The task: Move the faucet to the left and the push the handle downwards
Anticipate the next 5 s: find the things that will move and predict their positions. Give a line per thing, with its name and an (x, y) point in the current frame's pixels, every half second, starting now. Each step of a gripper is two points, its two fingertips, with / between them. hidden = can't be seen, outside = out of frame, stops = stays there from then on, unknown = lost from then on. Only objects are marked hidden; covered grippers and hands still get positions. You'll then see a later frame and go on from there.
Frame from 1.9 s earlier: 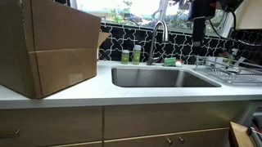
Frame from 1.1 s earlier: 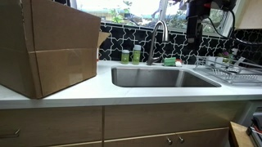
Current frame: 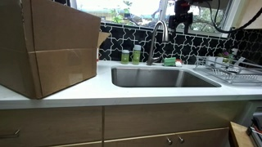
curved steel faucet: (157, 40) (157, 40) (157, 40) (157, 40) (157, 40) (157, 40) (156, 40) (154, 39) (151, 39) stops
gripper: (186, 33)/(175, 36) (183, 30)/(171, 34) (172, 31)/(161, 34) (172, 32)/(160, 35) (170, 34)/(159, 37) (167, 35)/(156, 37) (163, 35)/(152, 36) (158, 34)/(148, 36) (152, 34)/(143, 35) (148, 34)/(139, 35) (147, 35)/(137, 35)

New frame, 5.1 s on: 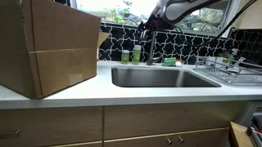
gripper: (147, 35)/(138, 35) (163, 32)/(154, 35) (179, 33)/(169, 36) (178, 36)/(168, 39) (175, 47)/(165, 48) (169, 49)/(161, 51) (169, 51)/(161, 53) (172, 51)/(164, 53) (174, 50)/(166, 53) (174, 51)/(165, 53) (169, 45)/(161, 46)

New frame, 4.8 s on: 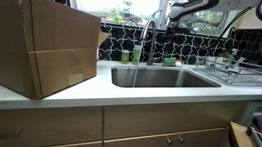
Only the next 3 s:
gripper: (171, 47)/(162, 48) (171, 44)/(165, 44) (183, 44)/(176, 43) (200, 37)/(191, 37) (202, 35)/(192, 37) (202, 35)/(192, 36) (195, 31)/(186, 31)

